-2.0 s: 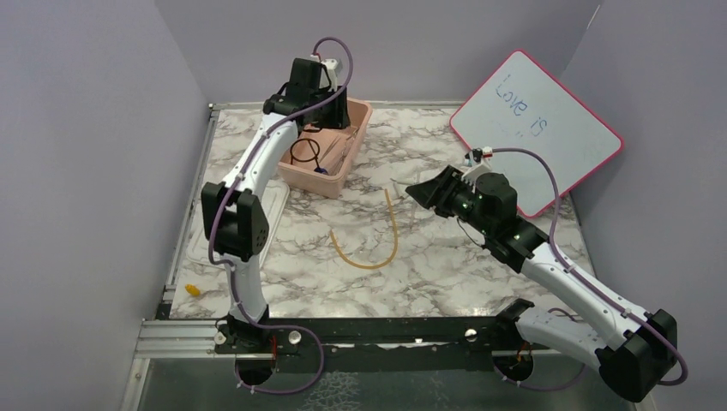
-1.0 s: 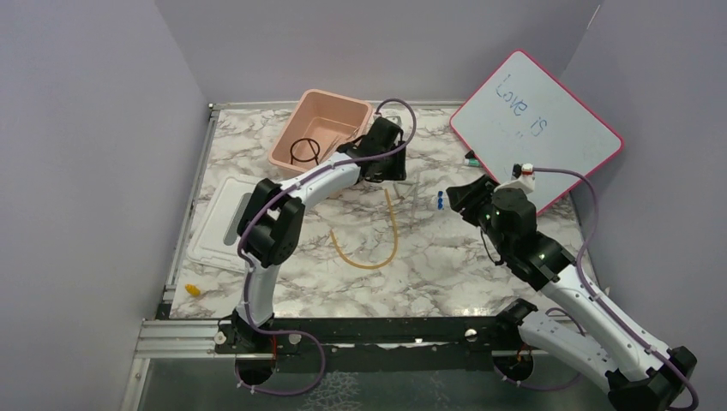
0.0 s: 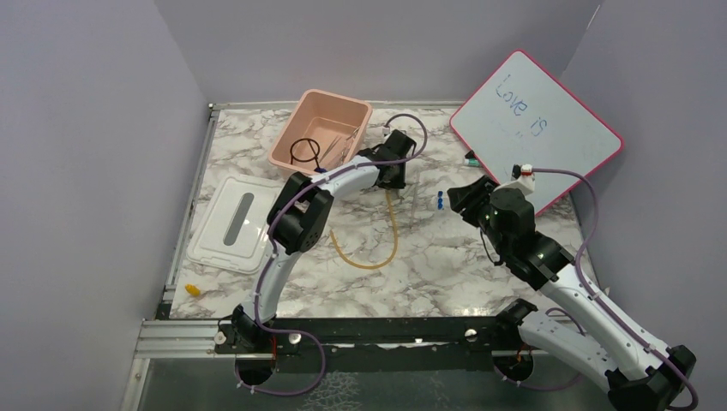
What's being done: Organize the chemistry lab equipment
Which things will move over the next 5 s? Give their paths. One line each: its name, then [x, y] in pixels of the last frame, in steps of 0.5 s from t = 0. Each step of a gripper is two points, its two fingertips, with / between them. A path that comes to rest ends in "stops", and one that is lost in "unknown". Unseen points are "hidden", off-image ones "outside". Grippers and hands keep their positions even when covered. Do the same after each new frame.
clay wire triangle: [403, 187] [399, 182] [401, 141] [327, 109] [326, 121] [326, 131] [326, 139] hidden [326, 142] stops
robot's left gripper: [392, 186]/[399, 186] [395, 181]/[395, 181] [395, 131]/[395, 131] [320, 101]/[320, 101] [318, 120]/[318, 120] [312, 120]/[317, 119] [313, 110]/[319, 109] [370, 115]/[381, 115] [412, 181]/[419, 182] [413, 195]/[419, 196] [412, 198]/[415, 199]
robot's right gripper: [451, 190]/[463, 197] [452, 191]/[465, 199] [454, 191]/[465, 198] [453, 191]/[464, 199] [451, 191]/[463, 199] [451, 191]/[464, 199] [451, 192]/[463, 199] [456, 194]/[468, 202] [461, 197]/[472, 205] [460, 202]/[471, 209] [455, 200]/[467, 208]

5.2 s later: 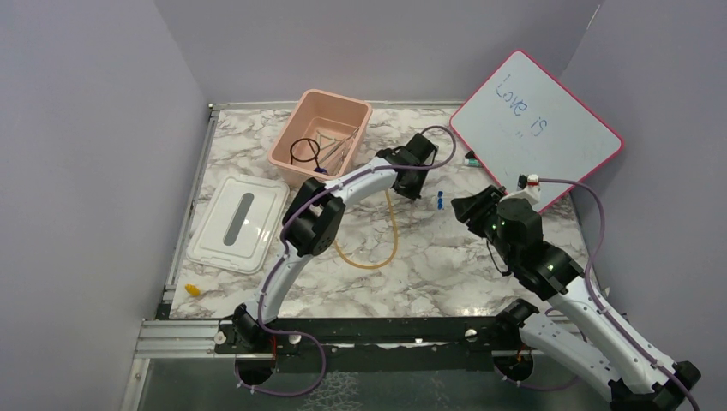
clear plastic pipette: [415, 196] [411, 196] [411, 196] [411, 196] [411, 196] [399, 172] [379, 148] [335, 139] [336, 151] stops
robot's left gripper: [411, 198]/[412, 198] [396, 197]/[397, 197] [408, 190]/[417, 193] [408, 197]/[416, 200] [410, 199]/[410, 199] [412, 183]/[412, 183] [377, 136]/[377, 136] [333, 127]/[333, 127] [338, 154]/[338, 154] [336, 146]/[345, 148] [370, 151]/[387, 157]

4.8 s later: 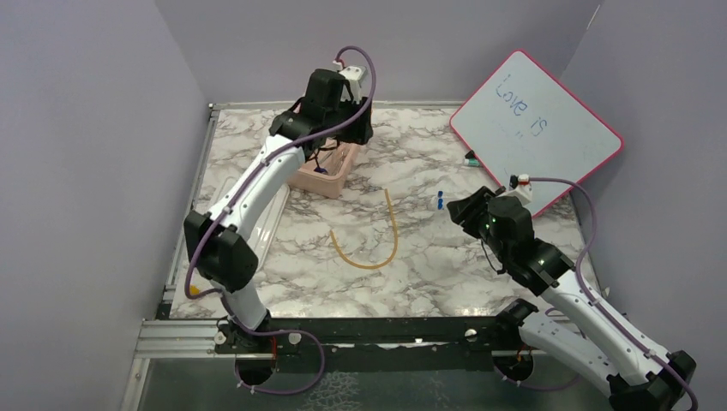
yellow rubber tubing: [370, 237] [370, 237] [370, 237] [370, 236] [370, 232] [357, 207] [341, 175] [325, 144] [317, 137] [318, 136] [309, 133]
robot's left gripper: [354, 129]/[371, 133] [374, 216]/[389, 224] [383, 255]/[394, 262] [388, 260]/[394, 264] [395, 256]/[395, 256] [422, 187]/[422, 187] [389, 104]/[389, 104] [346, 83]/[346, 83] [332, 103]/[332, 103] [334, 102]/[334, 102] [328, 79]/[328, 79]
robot's right gripper: [451, 203]/[462, 211] [453, 203]/[464, 210] [458, 206]/[470, 213] [465, 204]/[476, 212] [466, 203]/[477, 211] [476, 192]/[487, 200] [474, 192]/[485, 200] [465, 192]/[478, 200] stops

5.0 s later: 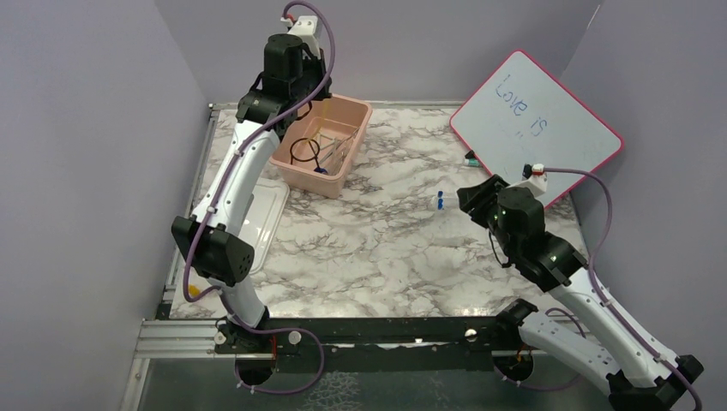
yellow rubber tubing: [309, 133] [314, 132] [322, 135] [329, 139] [332, 139] stops
robot's left gripper: [328, 79]/[328, 79] [332, 85]/[332, 85] [335, 102]/[335, 102] [343, 127]/[343, 127] [340, 128]/[346, 124] [328, 116]/[344, 112] [324, 132]/[338, 138] [325, 145]/[336, 150] [333, 128]/[333, 128] [343, 122]/[343, 122] [346, 137]/[346, 137]

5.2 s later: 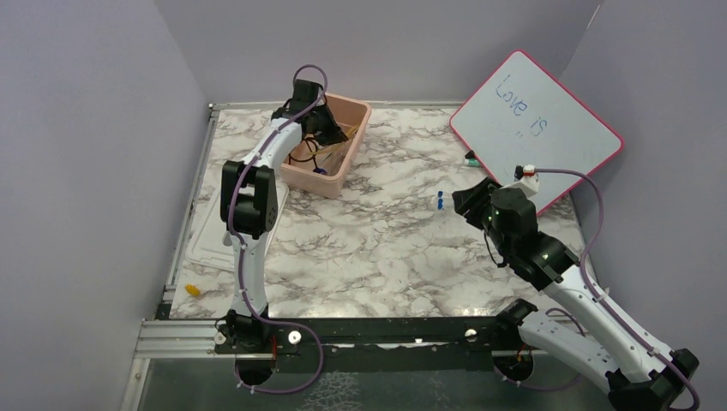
white plastic lid: [237, 224] [237, 224] [237, 224] [237, 224] [237, 224] [238, 224] [241, 225] [242, 228] [242, 231] [242, 218] [252, 215]
robot's left gripper: [345, 138]/[345, 138] [343, 132]/[344, 132] [325, 120]/[337, 114] [258, 128]/[273, 120] [256, 209]/[273, 198] [269, 219]/[285, 209] [275, 219]/[283, 215] [275, 218]/[279, 217] [273, 210]/[275, 209] [273, 192]/[275, 191] [283, 191]/[285, 190]
robot's right gripper: [456, 193]/[468, 200] [456, 193]/[468, 200] [455, 194]/[468, 202] [457, 196]/[469, 203] [446, 200]/[459, 205] [441, 200]/[455, 204] [443, 199]/[456, 204] [443, 199]/[457, 204] [411, 200]/[424, 202] [337, 217]/[355, 212] [289, 223]/[306, 217]

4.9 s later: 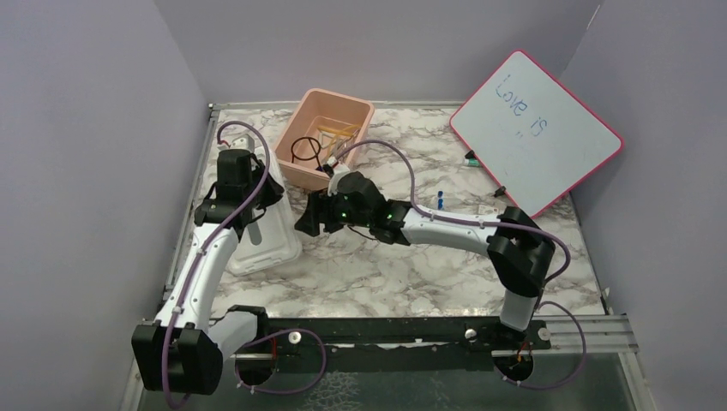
white plastic lid: [250, 216] [257, 213] [260, 204] [256, 182] [293, 122] [313, 101] [317, 121] [319, 124] stops
robot's left gripper: [279, 190]/[282, 189] [286, 191]/[288, 190] [281, 183]/[287, 181] [248, 119]/[279, 111] [247, 112]/[279, 103] [243, 146]/[268, 133] [245, 150]/[268, 135] [256, 157]/[277, 142] [263, 154]/[281, 139] [266, 149]/[283, 136] [273, 155]/[287, 143]
robot's right gripper: [296, 225]/[314, 219] [279, 227]/[291, 223] [279, 223]/[282, 222] [275, 201]/[278, 200] [312, 138]/[315, 139] [318, 115]/[320, 118] [328, 130]/[330, 133] [336, 133]/[340, 141] [347, 136]/[353, 147] [353, 135]/[368, 149] [345, 145]/[363, 154]

